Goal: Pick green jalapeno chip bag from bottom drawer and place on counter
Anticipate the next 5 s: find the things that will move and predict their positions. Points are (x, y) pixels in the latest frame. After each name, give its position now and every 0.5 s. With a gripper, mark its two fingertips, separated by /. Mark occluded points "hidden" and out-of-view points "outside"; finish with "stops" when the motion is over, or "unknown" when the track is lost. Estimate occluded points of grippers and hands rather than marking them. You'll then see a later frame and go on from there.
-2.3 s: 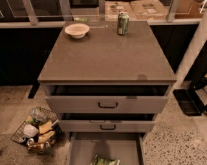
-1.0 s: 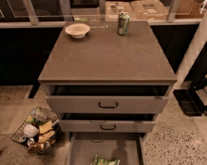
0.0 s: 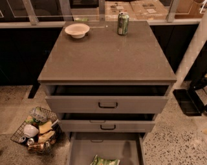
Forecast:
robot gripper with yellow fingers: (206, 107)/(202, 131) (206, 108)/(200, 131) (206, 108)/(198, 132) (203, 114)/(194, 149) (200, 120)/(190, 164) (183, 129)/(177, 164) (179, 131)/(174, 164) (171, 129)/(164, 164) (163, 129)/(152, 163) (153, 134)/(143, 164) (139, 141)/(132, 164)

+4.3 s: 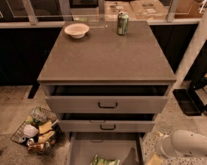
robot gripper with yellow fingers: (158, 132)/(146, 164) (144, 138)/(136, 164) (137, 141)/(131, 164) (133, 141)/(128, 164) (129, 142)/(125, 164) (122, 145)/(120, 164) (114, 149)/(113, 164) (113, 150)/(111, 164) (110, 150)/(108, 164) (107, 150)/(106, 164) (107, 150)/(106, 164)

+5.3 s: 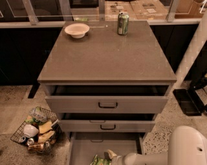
green jalapeno chip bag: (104, 164) (104, 164) (103, 164) (102, 164) (101, 164) (101, 164) (101, 164) (104, 163) (109, 162) (113, 160) (117, 158)
robot gripper with yellow fingers: (108, 150)/(106, 164) (108, 152)/(105, 164) (103, 157)/(102, 164) (102, 159)/(102, 164) (102, 161)/(101, 164) (102, 162)/(101, 164) (102, 162)/(101, 164) (105, 158)/(105, 164) (110, 155)/(110, 164) (115, 153)/(116, 164) (119, 151)/(120, 164)

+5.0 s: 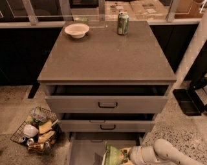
green jalapeno chip bag: (117, 158) (120, 156) (122, 155) (119, 153) (117, 153) (117, 147) (115, 135) (107, 123) (103, 117) (112, 97) (125, 70)
robot gripper with yellow fingers: (119, 151)/(120, 164) (122, 149)/(123, 163) (124, 148)/(125, 162) (121, 147)/(123, 162) (119, 147)/(121, 163) (120, 139)/(123, 158) (120, 128)/(122, 148) (113, 115)/(114, 135) (109, 109)/(109, 130) (120, 93)/(117, 111) (136, 68)/(126, 84)

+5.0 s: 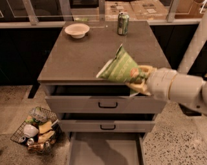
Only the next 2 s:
green jalapeno chip bag: (125, 70) (135, 48) (136, 40) (133, 39) (130, 38)
robot gripper with yellow fingers: (136, 68)/(126, 84) (147, 46)/(135, 60) (148, 38)/(136, 51) (145, 37)/(133, 49) (141, 35)/(130, 47)

